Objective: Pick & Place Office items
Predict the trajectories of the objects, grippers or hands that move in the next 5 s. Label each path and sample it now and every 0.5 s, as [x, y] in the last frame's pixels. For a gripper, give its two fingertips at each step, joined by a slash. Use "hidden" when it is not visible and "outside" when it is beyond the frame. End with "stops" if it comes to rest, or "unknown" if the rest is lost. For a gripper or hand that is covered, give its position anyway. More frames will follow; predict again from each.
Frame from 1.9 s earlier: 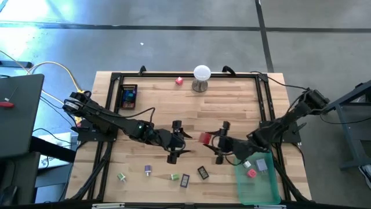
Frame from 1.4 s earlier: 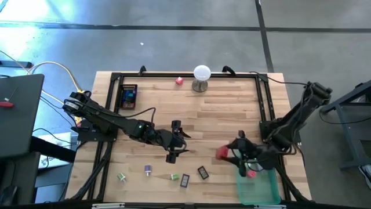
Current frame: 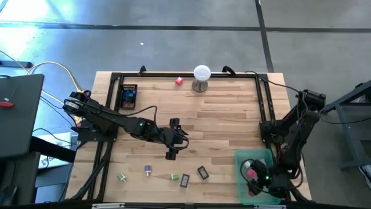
robot's left gripper: [188, 135]/[187, 146] [188, 135]/[187, 146] [188, 135]/[187, 146] [188, 135]/[187, 146] [188, 135]/[187, 146] [187, 135]/[186, 147] [184, 132]/[183, 144] [172, 134]/[168, 144] [172, 130]/[168, 139] stops
robot's right gripper: [251, 191]/[256, 188] [250, 192]/[257, 189] [250, 191]/[257, 188] [248, 190]/[255, 186] [250, 191]/[258, 186] [246, 177]/[252, 171] [229, 164]/[231, 153] [217, 165]/[218, 152] [213, 164]/[214, 152] [211, 161]/[212, 149] [209, 159]/[210, 147]

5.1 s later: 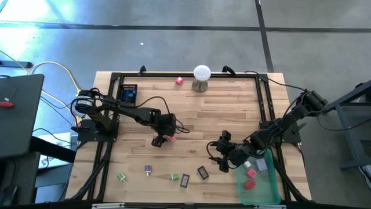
small pink cylinder: [171, 138] [171, 138] [172, 138] [178, 130] [181, 122] [184, 119] [188, 119] [190, 120] [191, 121] [202, 127] [218, 143]
robot's left gripper: [171, 132]/[167, 141] [172, 133]/[169, 141] [171, 136]/[170, 140] [180, 124]/[179, 128] [181, 117]/[182, 122] [185, 116]/[187, 121] [189, 116]/[191, 121] [191, 117]/[192, 122] [190, 116]/[192, 122] [190, 125]/[191, 135] [186, 124]/[187, 134]
robot's right gripper: [208, 158]/[210, 147] [209, 159]/[210, 147] [209, 159]/[210, 147] [204, 148]/[208, 137] [194, 128]/[200, 119] [191, 120]/[196, 112] [189, 121]/[194, 114] [186, 124]/[190, 117] [187, 122]/[189, 119] [194, 128]/[195, 124] [216, 148]/[217, 144]

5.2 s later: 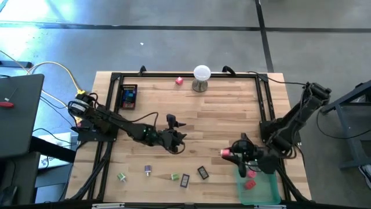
small pink cylinder: [225, 153] [232, 162] [238, 166] hidden hidden hidden [242, 174] hidden hidden hidden [242, 174]
pink square block: [252, 173] [252, 173] hidden hidden hidden hidden hidden hidden hidden hidden [256, 166]
robot's left gripper: [186, 125]/[187, 134] [189, 131]/[188, 141] [189, 132]/[188, 142] [190, 132]/[189, 142] [190, 132]/[189, 142] [190, 132]/[189, 142] [190, 132]/[189, 142] [190, 132]/[189, 141] [189, 134]/[188, 144] [183, 137]/[182, 147] [177, 137]/[176, 147]
robot's right gripper: [222, 156]/[222, 152] [229, 165]/[231, 162] [234, 170]/[236, 167] [246, 166]/[248, 164] [248, 168]/[251, 166] [247, 176]/[252, 172] [245, 169]/[254, 163] [237, 153]/[243, 143] [228, 148]/[234, 135] [214, 157]/[216, 141] [209, 154]/[214, 141]

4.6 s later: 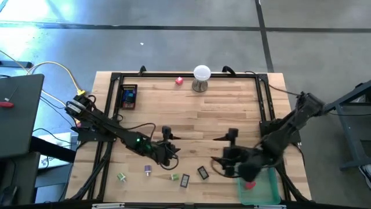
black rectangular block: [203, 172] [203, 172] hidden hidden hidden hidden hidden hidden hidden hidden [195, 164]
robot's left gripper: [181, 138]/[181, 148] [176, 138]/[176, 148] [173, 143]/[172, 153] [171, 147]/[170, 158] [171, 148]/[170, 158] [171, 149]/[170, 159] [171, 149]/[170, 159] [171, 149]/[170, 160] [171, 150]/[170, 160] [176, 152]/[176, 163] [184, 158]/[183, 168]
robot's right gripper: [211, 156]/[213, 140] [209, 157]/[215, 145] [203, 169]/[209, 158] [203, 173]/[210, 162] [202, 176]/[209, 166] [202, 178]/[207, 170] [201, 175]/[206, 168] [200, 177]/[206, 171] [203, 175]/[205, 172] [203, 168]/[205, 164] [198, 166]/[200, 161]

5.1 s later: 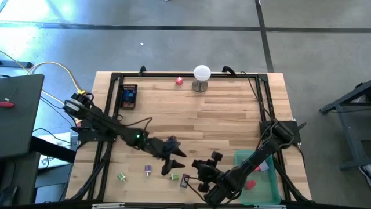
black rectangular block: [195, 164] [192, 156] [190, 152] [190, 151] [190, 150] [190, 149] [191, 149] [176, 136] [139, 107] hidden hidden
robot's left gripper: [186, 157]/[185, 167] [191, 147]/[191, 155] [190, 148]/[191, 156] [190, 148]/[191, 155] [190, 149]/[191, 152] [191, 148]/[191, 150] [191, 149]/[191, 150] [178, 132]/[179, 134] [131, 94]/[133, 94] [123, 93]/[125, 94] [119, 94]/[122, 94]
robot's right gripper: [197, 165]/[199, 160] [194, 158]/[196, 154] [192, 152]/[194, 148] [191, 151]/[193, 147] [190, 150]/[192, 146] [188, 151]/[192, 144] [191, 158]/[194, 152] [198, 169]/[199, 164] stops

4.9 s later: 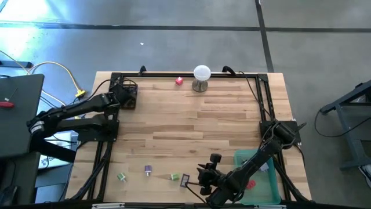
robot's left gripper: [120, 94]/[122, 94] [120, 93]/[126, 94] [141, 114]/[144, 116] [144, 123]/[147, 128] [149, 139]/[147, 149] [148, 149]/[142, 162] [153, 160]/[144, 170] [152, 165]/[142, 174] stops

